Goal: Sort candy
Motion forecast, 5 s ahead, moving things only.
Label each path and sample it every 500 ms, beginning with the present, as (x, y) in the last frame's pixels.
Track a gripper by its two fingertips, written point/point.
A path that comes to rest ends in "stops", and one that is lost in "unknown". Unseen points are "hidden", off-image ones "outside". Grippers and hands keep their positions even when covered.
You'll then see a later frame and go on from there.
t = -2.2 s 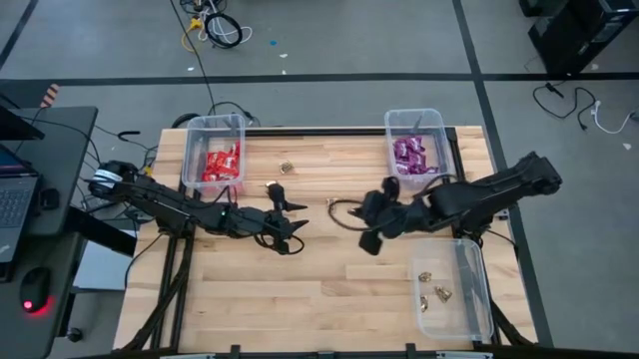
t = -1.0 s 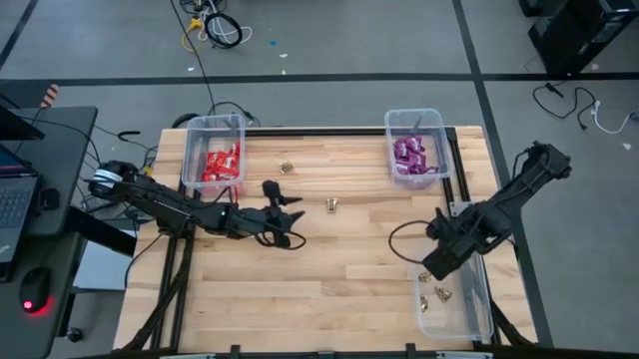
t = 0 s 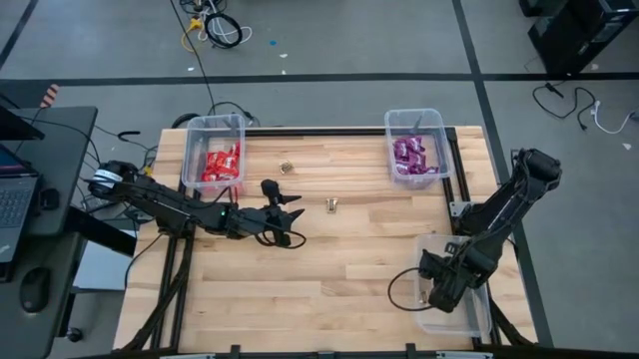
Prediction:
gold wrapped candy: hidden hidden hidden hidden hidden hidden (278, 225) (278, 225) (278, 225) (287, 224) (302, 221)
robot's left gripper: (302, 197)/(304, 209) (302, 197)/(304, 210) (302, 197)/(304, 210) (305, 207)/(306, 220) (298, 219)/(296, 231) (282, 214)/(280, 226) (272, 219)/(270, 231) (274, 218)/(273, 227) (274, 222)/(273, 225) (276, 222)/(276, 222) (299, 218)/(299, 218)
robot's right gripper: (440, 284)/(440, 284) (438, 286)/(439, 285) (438, 287)/(439, 284) (443, 296)/(445, 293) (447, 293)/(448, 291) (403, 252)/(403, 251) (374, 234)/(375, 231) (374, 233)/(375, 231) (374, 232)/(374, 230) (374, 232)/(374, 229) (361, 234)/(361, 231)

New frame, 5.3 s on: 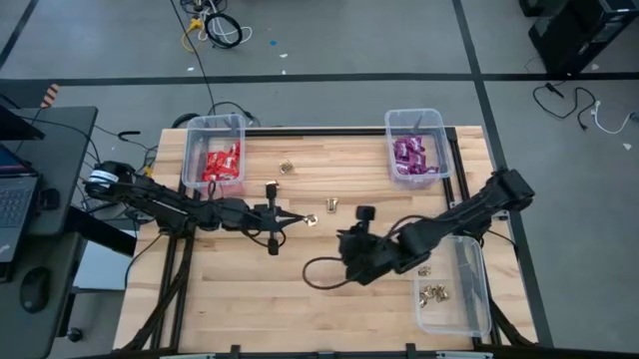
gold wrapped candy: (310, 219) (310, 220) (310, 219) (309, 219) (309, 219) (315, 220) (350, 228) (384, 237) hidden hidden hidden
robot's left gripper: (305, 218)/(305, 218) (305, 218)/(305, 218) (305, 217)/(305, 217) (305, 217)/(305, 217) (305, 217)/(305, 217) (305, 215)/(305, 216) (302, 205)/(303, 213) stops
robot's right gripper: (339, 235)/(339, 232) (317, 231)/(319, 223) (315, 228)/(316, 218) (314, 225)/(316, 216) (314, 224)/(315, 221) (315, 223)/(315, 222) (321, 217)/(321, 216) (381, 224)/(381, 223) (457, 251)/(458, 251) (461, 252)/(462, 252) (438, 265)/(438, 265)

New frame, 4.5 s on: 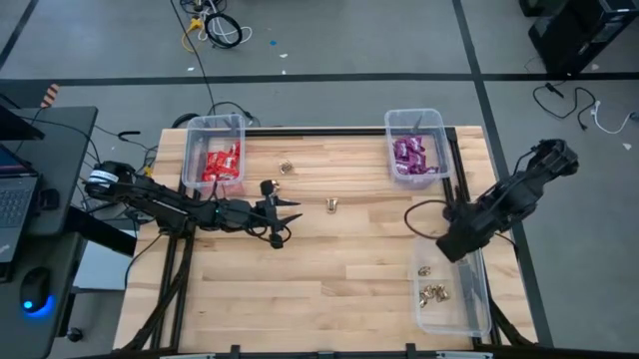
robot's left gripper: (301, 204)/(303, 214) (301, 204)/(302, 214) (301, 204)/(302, 214) (301, 204)/(302, 214) (301, 204)/(302, 214) (301, 205)/(302, 214) (303, 214)/(303, 224) (303, 210)/(304, 219) (311, 208)/(312, 217) (324, 204)/(327, 213) (327, 200)/(330, 208)
robot's right gripper: (461, 252)/(462, 252) (438, 265)/(438, 265) (438, 266)/(438, 266) (438, 266)/(438, 265) (435, 267)/(436, 266) (439, 272)/(442, 270) (425, 264)/(427, 262) (384, 228)/(386, 226) (368, 220)/(369, 218) stops

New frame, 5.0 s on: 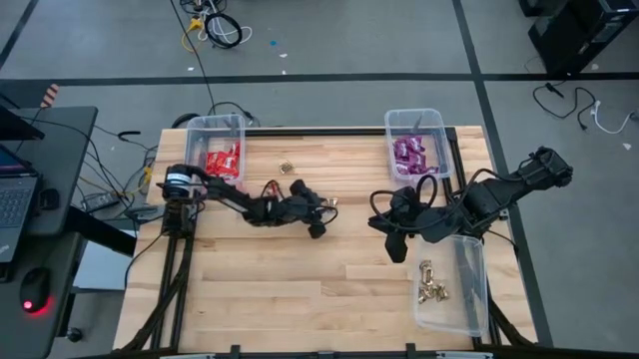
robot's left gripper: (327, 200)/(330, 208) (328, 205)/(330, 213) (328, 204)/(330, 212) (326, 205)/(329, 212) (327, 206)/(329, 211) (328, 208)/(328, 208) (330, 216)/(330, 216) (330, 197)/(333, 202) stops

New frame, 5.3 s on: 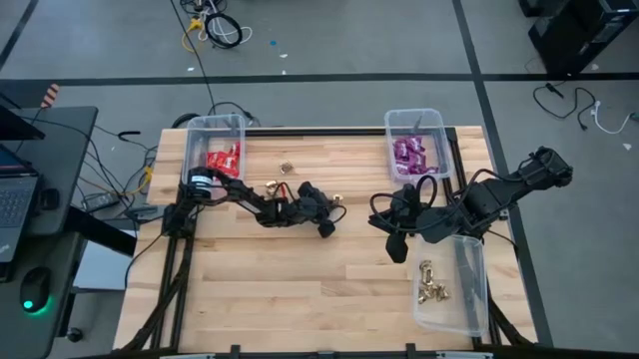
gold wrapped candy: (335, 200) (339, 214) (346, 224) (350, 228) (352, 230) (352, 230) (352, 230) (355, 231) (374, 235) (423, 249) (452, 257)
robot's left gripper: (333, 204)/(335, 208) (338, 215)/(339, 215) (345, 224)/(345, 224) (349, 232)/(349, 233) (350, 231)/(350, 232) (349, 232)/(349, 233) (349, 234)/(349, 235) (348, 230)/(349, 238) (340, 221)/(341, 231) (338, 216)/(339, 226) (329, 199)/(333, 209)
robot's right gripper: (369, 222)/(370, 220) (370, 225)/(370, 222) (360, 238)/(361, 235) (354, 240)/(358, 232) (351, 240)/(355, 231) (352, 239)/(355, 232) (355, 235)/(355, 235) (355, 236)/(355, 236) (381, 237)/(381, 237) (439, 251)/(439, 251) (465, 262)/(465, 262)

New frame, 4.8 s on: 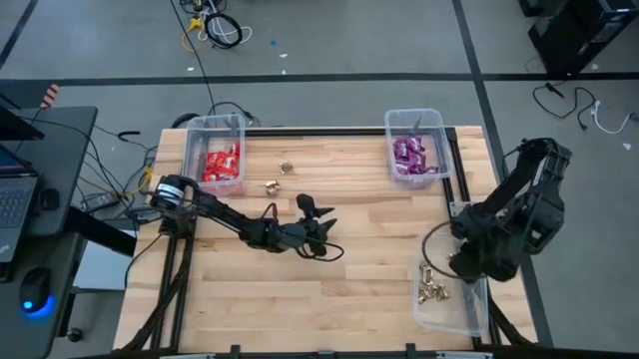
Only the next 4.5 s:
gold wrapped candy: (452, 257) hidden (443, 270) hidden hidden hidden (444, 283) stops
robot's left gripper: (335, 210)/(337, 220) (319, 200)/(321, 212) (299, 194)/(300, 207) (281, 178)/(284, 191) stops
robot's right gripper: (460, 258)/(460, 258) (461, 265)/(461, 265) (449, 273)/(449, 273) (450, 273)/(450, 273) (449, 271)/(449, 271) (447, 273)/(450, 270) (455, 274)/(458, 272) (476, 259)/(476, 259) (472, 251)/(472, 251) (461, 240)/(461, 240)

